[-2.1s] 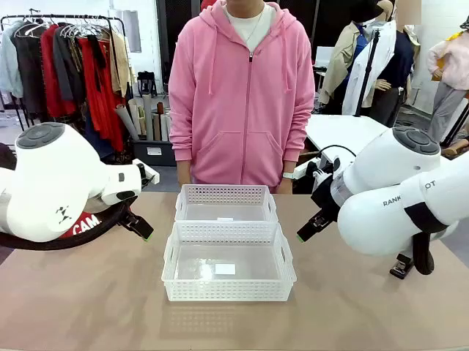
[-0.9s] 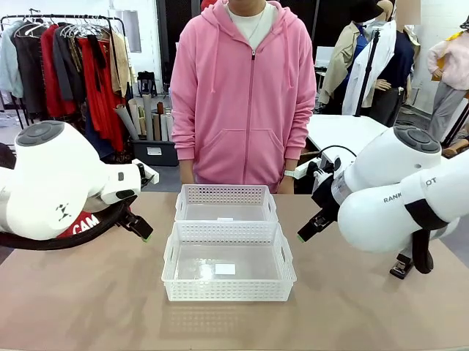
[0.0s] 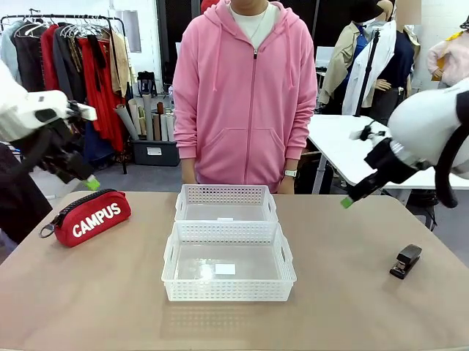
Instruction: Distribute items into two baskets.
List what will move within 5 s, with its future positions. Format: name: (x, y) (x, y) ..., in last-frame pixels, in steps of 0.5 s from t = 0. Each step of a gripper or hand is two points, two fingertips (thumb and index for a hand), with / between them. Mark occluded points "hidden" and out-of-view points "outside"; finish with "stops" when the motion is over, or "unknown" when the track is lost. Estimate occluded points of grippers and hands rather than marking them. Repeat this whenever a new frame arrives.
hand on the left: (196, 193)/(191, 202) (196, 192)/(191, 201) (198, 189)/(193, 199) (214, 170)/(215, 177) (184, 123)/(182, 129) (169, 140)/(156, 148) (153, 157)/(130, 167) (147, 166)/(119, 177) (145, 167)/(118, 177) (149, 164)/(121, 175) (153, 162)/(125, 173)
hand on the right: (278, 196)/(282, 205) (277, 195)/(281, 204) (275, 195)/(278, 203) (271, 195)/(275, 204) (267, 195)/(271, 204) (266, 194)/(270, 203) (265, 192)/(269, 202) (266, 196)/(270, 205) (267, 200)/(271, 209) (268, 198)/(272, 206) (270, 197)/(274, 205)
robot's left gripper: (95, 189)/(72, 182) (41, 166)/(14, 164) (16, 160)/outside (20, 158)/outside (21, 157)/outside (21, 157)/outside (21, 157)/outside (21, 157)/outside (21, 157)/outside (42, 157)/(16, 155) (66, 162)/(43, 156)
robot's right gripper: (360, 197)/(342, 205) (404, 193)/(389, 192) (437, 188)/(425, 179) (467, 179)/(458, 167) outside/(462, 163) stops

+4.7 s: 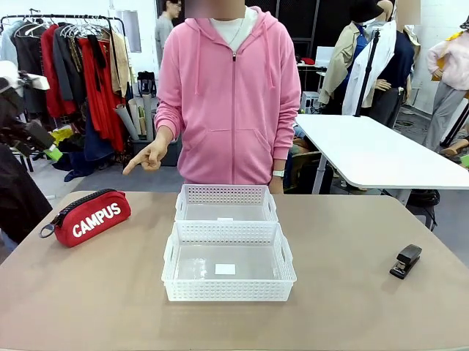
red CAMPUS pencil case: (91, 218) (91, 218) (91, 218) (91, 218) (91, 218) (91, 218) (91, 218) (91, 218) (90, 217) (89, 216) (80, 185)
hand on the left: (152, 163)/(123, 173) (154, 161)/(126, 172) (156, 160)/(128, 171) (158, 162)/(130, 172) (158, 162)/(130, 172) (158, 162)/(130, 173) (159, 162)/(131, 173) (163, 163)/(136, 173) (177, 178)/(161, 187) (192, 193)/(187, 202) (194, 192)/(189, 201)
robot's left gripper: (55, 158)/(29, 154) (70, 163)/(48, 157) (77, 173)/(61, 167) (89, 179)/(75, 173) (95, 199)/(82, 192) (100, 216)/(87, 208) (100, 219)/(89, 213) (98, 219)/(93, 217) (96, 218)/(95, 217) (96, 218)/(95, 217) (89, 190)/(88, 190)

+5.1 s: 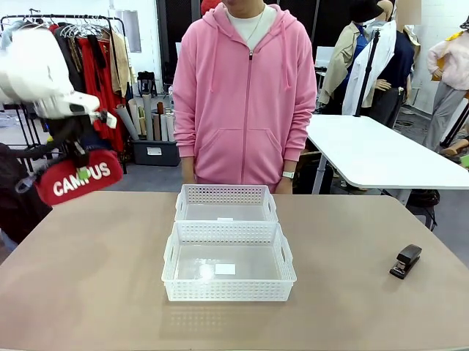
red CAMPUS pencil case: (78, 177) (77, 148) (79, 150) (80, 151) (80, 151) (80, 151) (80, 151) (80, 151) (80, 151) (81, 152) (104, 162)
hand on the left: (195, 192)/(190, 201) (195, 193)/(190, 202) (194, 194)/(189, 202) (219, 164)/(213, 171) (241, 147)/(230, 153) (242, 160)/(229, 170) (240, 165)/(228, 177) stops
hand on the right: (276, 197)/(279, 205) (276, 197)/(279, 206) (275, 197)/(278, 206) (273, 197)/(277, 206) (272, 196)/(275, 205) (269, 195)/(273, 204) (266, 195)/(270, 204) (265, 196)/(269, 205) (267, 197)/(270, 206) stops
robot's left gripper: (85, 180)/(84, 179) (84, 152)/(84, 151) (86, 156)/(86, 155) (87, 156)/(87, 155) (87, 156)/(87, 155) (87, 156)/(87, 155) (87, 156)/(87, 155) (87, 156)/(87, 155) (87, 156)/(87, 155) (88, 157)/(88, 156) (108, 165)/(108, 164)

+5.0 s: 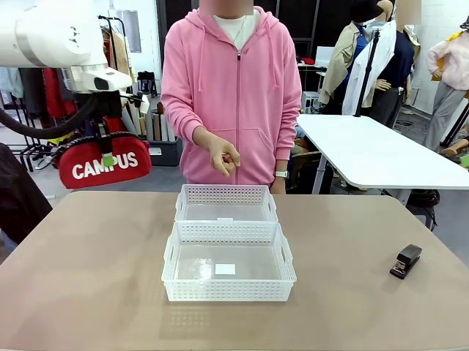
red CAMPUS pencil case: (104, 162) (125, 167) (141, 171) (144, 175) (147, 180) (98, 176) (93, 179) stops
hand on the left: (240, 165)/(229, 176) (239, 166)/(228, 178) (239, 167)/(228, 179) (245, 108)/(224, 95) (251, 49)/(219, 12) (241, 54)/(212, 17) (239, 57)/(211, 20) (242, 56)/(215, 17) (250, 72)/(224, 38) (248, 144)/(227, 146) (247, 179)/(228, 197)
robot's left gripper: (108, 165)/(108, 164) (129, 170)/(129, 169) (145, 174)/(145, 173) (155, 178)/(155, 176) (148, 182)/(147, 181) (93, 176)/(93, 175) (100, 184)/(100, 183) stops

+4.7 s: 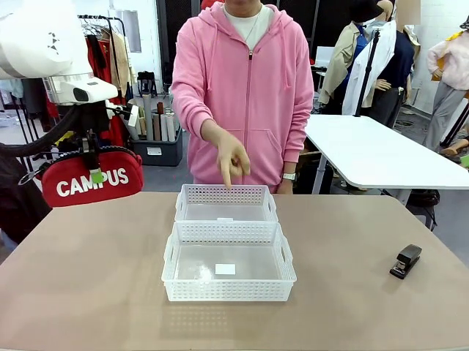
red CAMPUS pencil case: (91, 177) (92, 177) (92, 178) (97, 192) (129, 212) (163, 225) (189, 231) (213, 236) (227, 240) (232, 254) (230, 264)
hand on the left: (248, 173)/(229, 189) (246, 182)/(228, 202) (245, 191)/(228, 214) (243, 187)/(227, 211) (245, 188)/(230, 212) (249, 188)/(234, 211) (251, 187)/(236, 207) (252, 186)/(236, 203) (251, 188)/(237, 209) (236, 166)/(225, 179) (196, 190)/(191, 200)
robot's left gripper: (99, 182)/(99, 180) (99, 182)/(99, 180) (100, 183)/(100, 181) (105, 194)/(105, 193) (133, 217)/(134, 215) (168, 227)/(168, 226) (194, 234)/(194, 232) (217, 239)/(217, 237) (231, 244)/(231, 242) (237, 258)/(237, 255) (233, 266)/(233, 263)

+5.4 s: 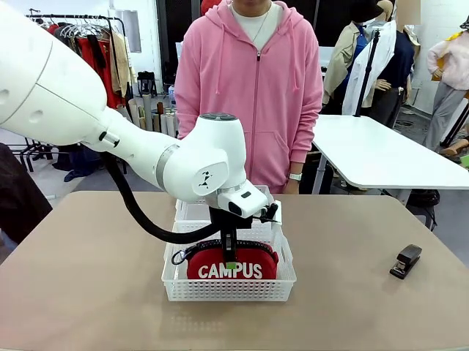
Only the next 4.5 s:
hand on the left: (196, 190)/(191, 200) outside (202, 195)/(197, 203) stops
hand on the right: (282, 199)/(286, 208) (283, 198)/(287, 207) (284, 199)/(287, 208) (284, 200)/(288, 209) (284, 200)/(288, 209) (284, 202)/(288, 211) (284, 203)/(287, 211) (280, 199)/(284, 208) (276, 195)/(281, 205) (273, 192)/(278, 203)
robot's left gripper: (232, 266)/(232, 257) (222, 252)/(223, 231) (213, 236)/(212, 213) (214, 238)/(213, 214) (214, 238)/(213, 214) (214, 237)/(213, 213) (167, 193)/(160, 176) (117, 165)/(105, 158) (56, 169)/(39, 166) (48, 169)/(30, 174)

